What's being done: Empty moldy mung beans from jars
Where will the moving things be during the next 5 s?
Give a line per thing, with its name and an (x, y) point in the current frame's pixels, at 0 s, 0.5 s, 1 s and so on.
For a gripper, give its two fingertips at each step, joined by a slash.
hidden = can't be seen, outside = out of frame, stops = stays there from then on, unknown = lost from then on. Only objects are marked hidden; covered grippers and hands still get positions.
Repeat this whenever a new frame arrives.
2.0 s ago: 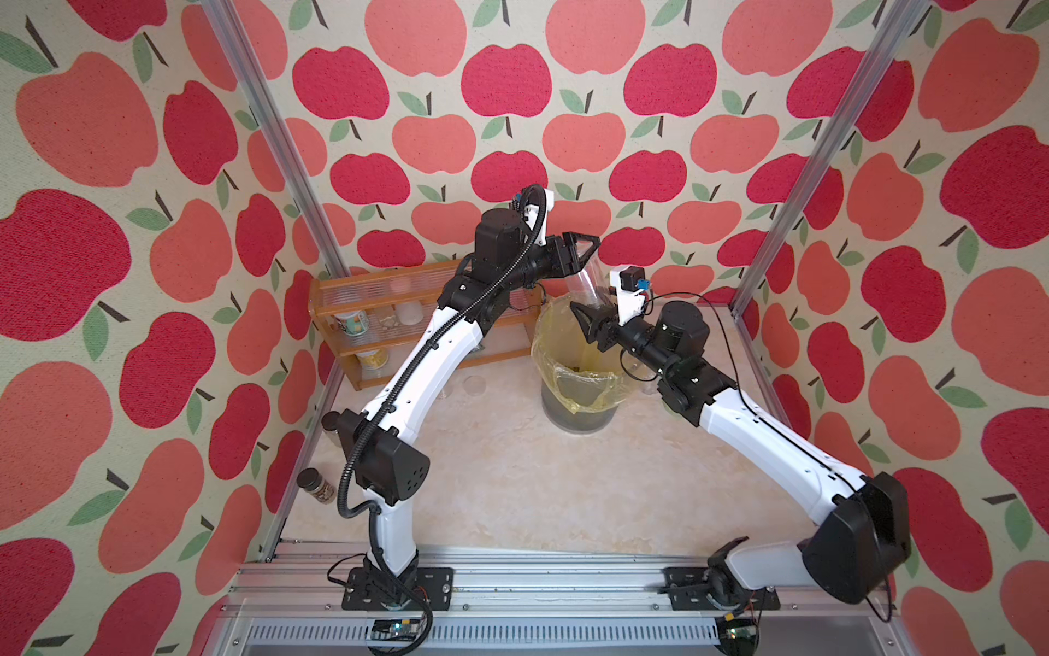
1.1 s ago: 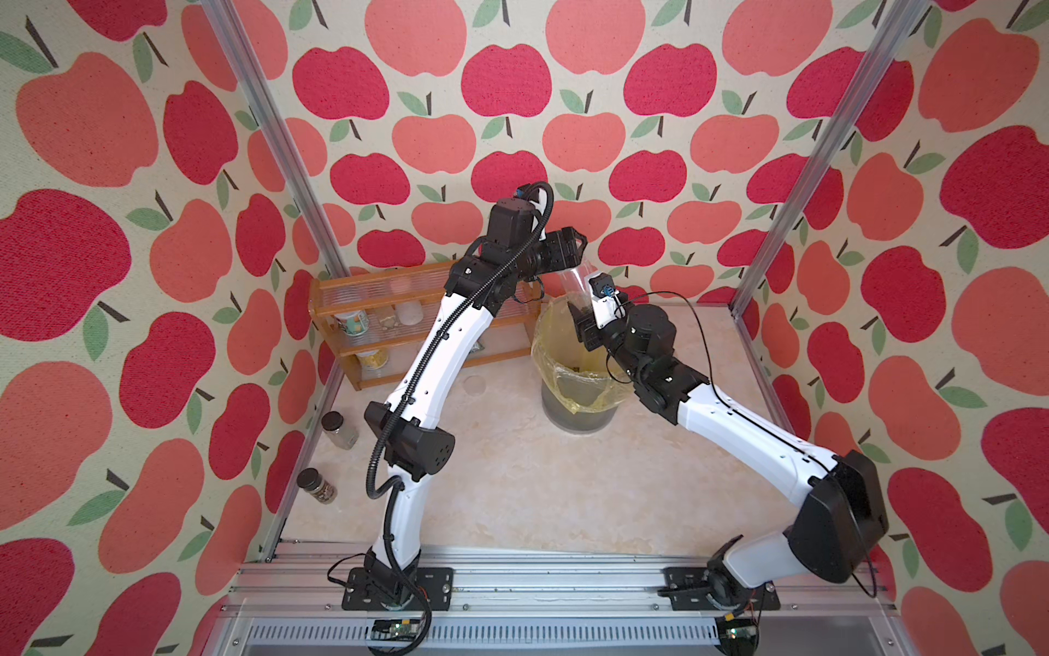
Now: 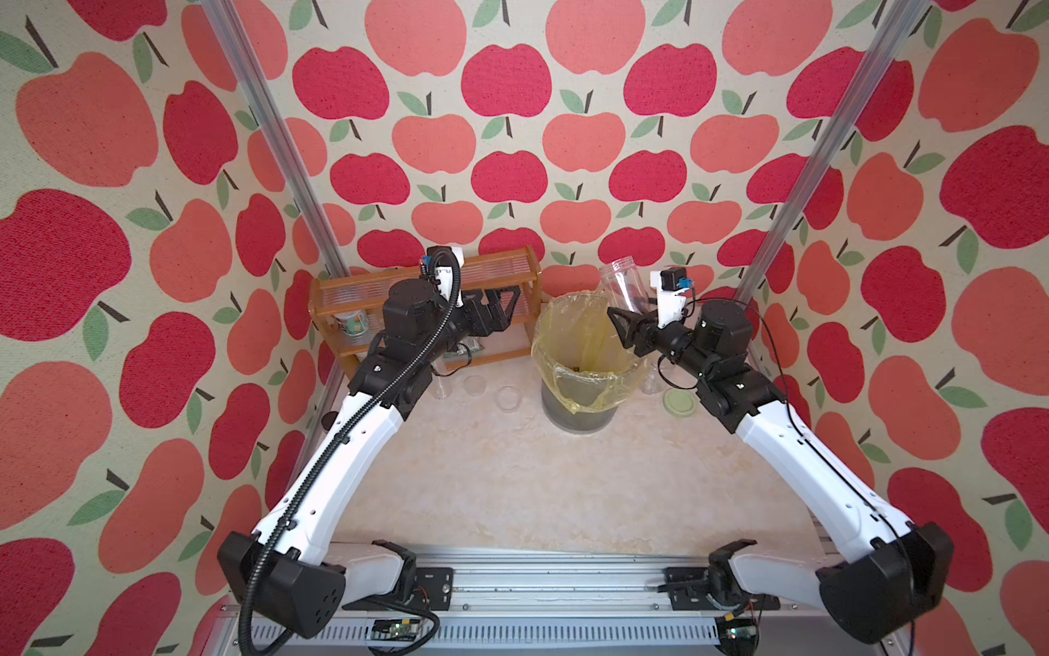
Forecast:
clear plastic jar: (628, 290) (598, 335) (598, 326) (590, 323) (579, 310) (575, 300) (561, 291) (569, 287) (572, 287) (574, 287) (582, 289)
robot's left gripper: (483, 293)/(518, 290) (534, 313)/(564, 328) (557, 304)/(584, 308) (569, 295)/(595, 297) (566, 297)/(584, 297) (565, 286)/(582, 285) (543, 276)/(558, 268) (556, 273)/(570, 264) (558, 274)/(571, 264) (559, 273)/(572, 262) (561, 279)/(580, 264)
robot's right gripper: (609, 310)/(634, 301) (592, 352)/(608, 339) (586, 340)/(603, 325) (574, 341)/(591, 324) (564, 331)/(581, 315) (562, 321)/(581, 303) (565, 319)/(591, 294) (557, 313)/(581, 291) (560, 305)/(581, 286) (562, 300)/(581, 283) (570, 302)/(591, 287)

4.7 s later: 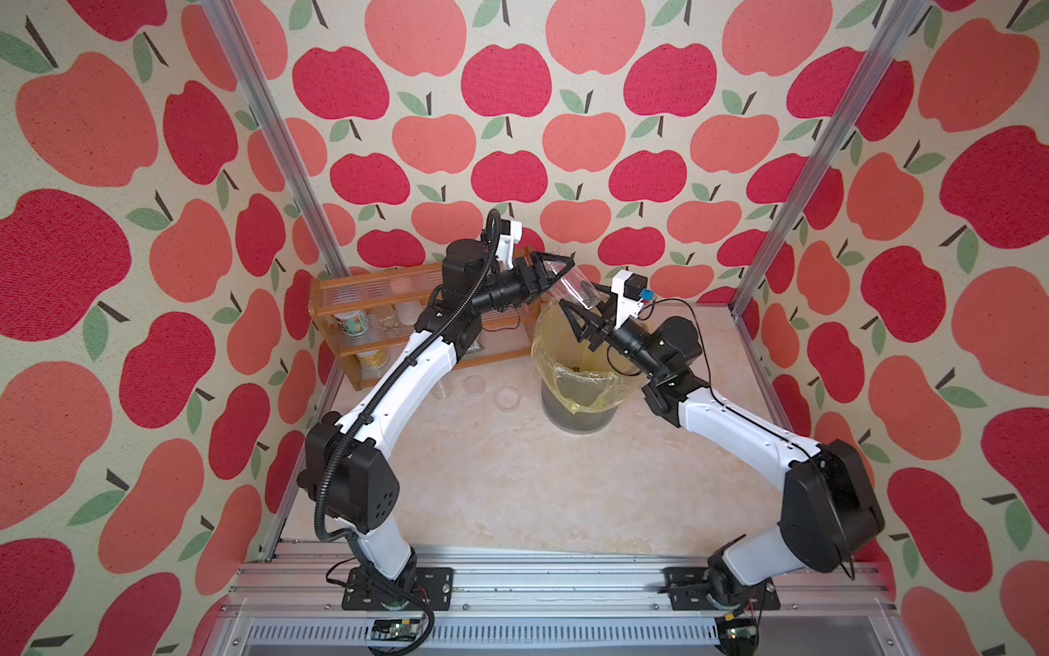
clear plastic jar: (575, 287) (586, 290) (592, 307) (597, 328) (602, 348) (623, 348) (633, 340) (632, 336) (618, 319) (608, 312) (605, 318)
robot's left gripper: (558, 275)/(573, 262) (560, 279)/(582, 264) (536, 279)/(567, 268) (504, 282)/(542, 274) (491, 296)/(534, 295) (488, 294)/(532, 295) (480, 293)/(525, 294) (471, 277)/(516, 277) (530, 287)/(566, 290) (570, 286)/(598, 285) (585, 287)/(608, 284)
robot's right gripper: (562, 300)/(581, 283) (576, 303)/(597, 289) (588, 319)/(611, 307) (601, 327)/(627, 318) (601, 342)/(627, 332) (608, 336)/(635, 325) (612, 335)/(638, 326) (612, 321)/(638, 314) (607, 332)/(631, 317) (584, 332)/(608, 309) (582, 331)/(608, 308)

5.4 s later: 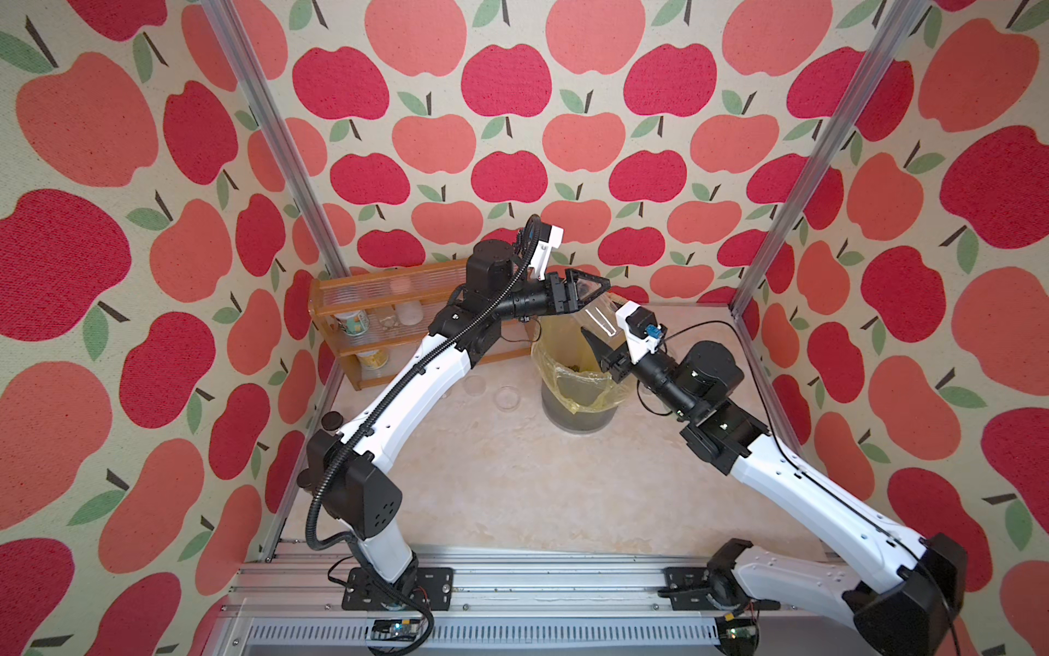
clear plastic jar: (601, 318) (593, 312) (590, 315) (546, 303) (497, 344) (475, 369) (479, 385) (485, 390) (492, 388) (503, 383) (507, 374)
robot's left gripper: (590, 289)/(609, 285) (585, 285)/(602, 281) (579, 286)/(596, 282) (529, 271)/(549, 267) (473, 310)/(502, 311) (459, 358)/(488, 358) (464, 368)/(491, 369) (467, 370)/(493, 372) (481, 366)/(506, 368) (490, 360)/(514, 363) (493, 348)/(517, 354)
robot's right gripper: (583, 328)/(610, 305) (577, 327)/(604, 305) (572, 330)/(610, 299) (579, 333)/(620, 300) (612, 360)/(656, 330) (627, 398)/(671, 374) (633, 406)/(677, 389) stops

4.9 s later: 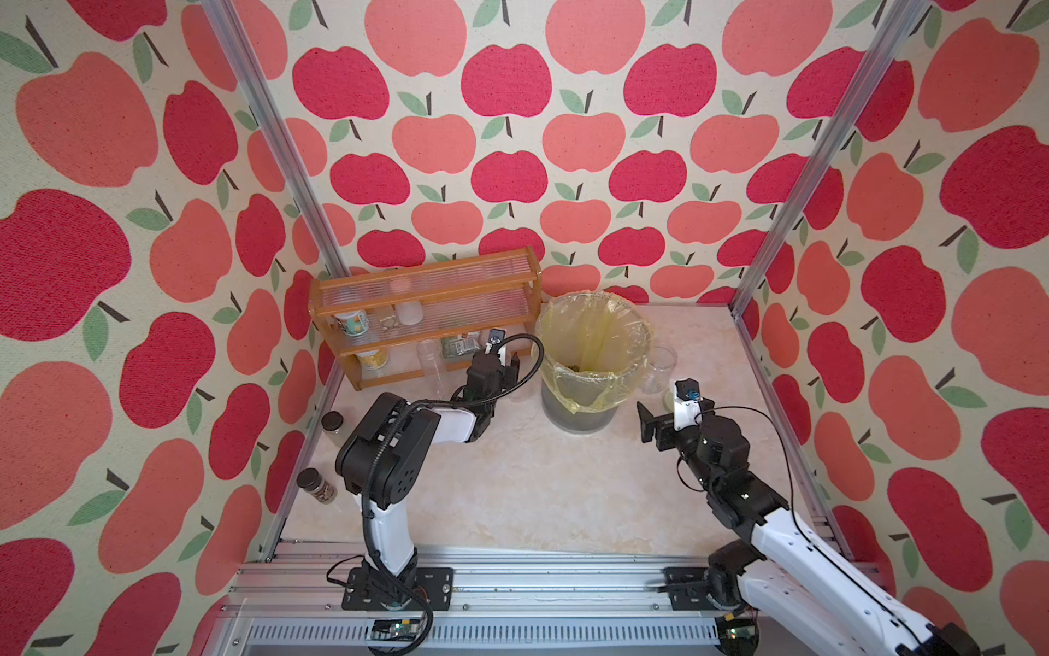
robot's left gripper: (492, 350)/(516, 355) (494, 346)/(518, 352) (494, 344)/(521, 350) (489, 341)/(525, 349) (482, 337)/(520, 344) (457, 342)/(499, 349) (404, 378)/(448, 378) (374, 395)/(418, 387) (369, 407)/(411, 396) (376, 406)/(416, 396) (380, 403)/(419, 395)
robot's right gripper: (638, 404)/(682, 394) (639, 403)/(682, 393) (638, 404)/(681, 395) (638, 403)/(681, 393) (639, 403)/(682, 394) (646, 391)/(688, 387) (665, 381)/(709, 383) (671, 391)/(715, 392) (674, 395)/(717, 397) (693, 397)/(737, 405) (679, 394)/(721, 398)

